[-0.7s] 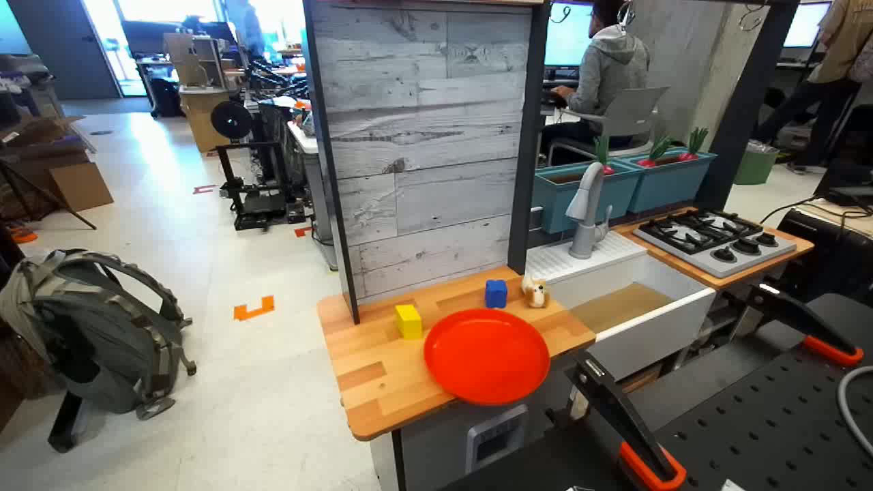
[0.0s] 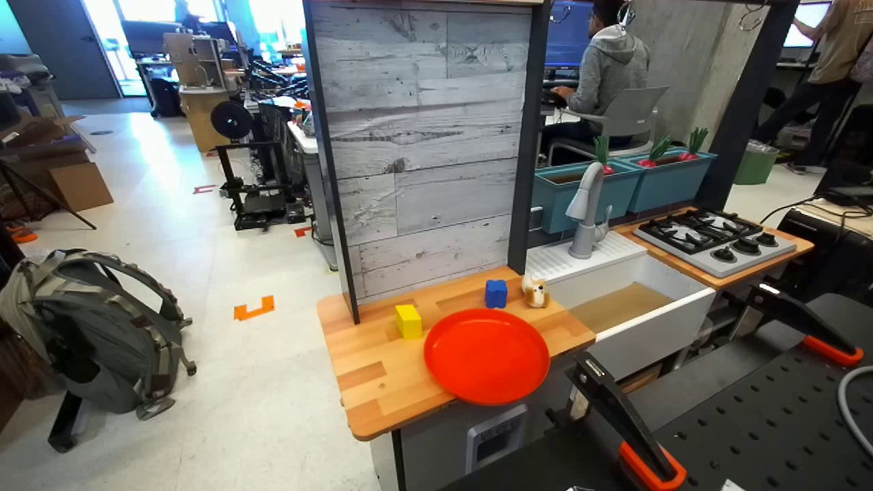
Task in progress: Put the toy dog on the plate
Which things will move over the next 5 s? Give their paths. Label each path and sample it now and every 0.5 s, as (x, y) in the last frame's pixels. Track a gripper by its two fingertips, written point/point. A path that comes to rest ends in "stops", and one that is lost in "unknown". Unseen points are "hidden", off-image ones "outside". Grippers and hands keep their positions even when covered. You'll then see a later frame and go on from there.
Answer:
gripper: outside outside (633, 85)/(563, 63) (617, 177)/(556, 169) (604, 191)/(546, 185) (601, 223)/(546, 220) (594, 261)/(543, 260) (584, 280)/(536, 279) (560, 291)/(530, 291) (547, 293)/(539, 294) (536, 283)/(528, 283)

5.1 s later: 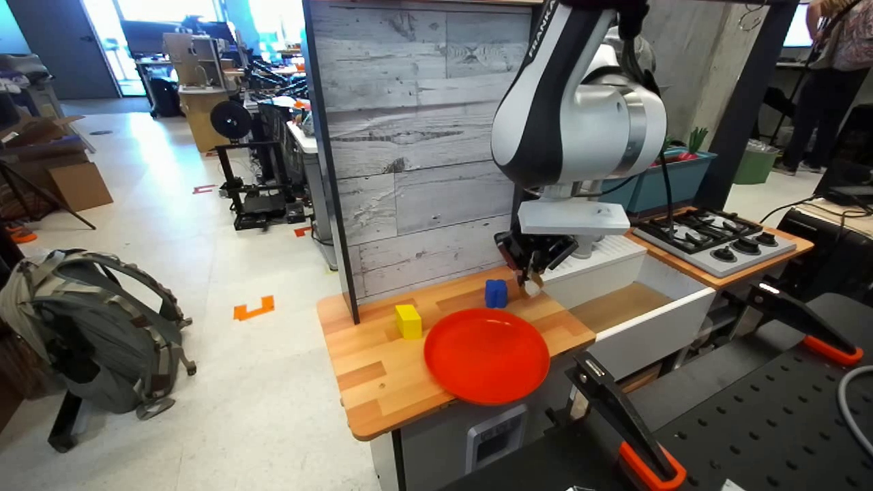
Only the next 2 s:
brown and white toy dog: (532, 281) (502, 312) (484, 338) stops
gripper: (529, 286)/(521, 286) (494, 314)/(486, 316) (484, 338)/(476, 340) (490, 342)/(464, 349) (492, 311)/(436, 325)

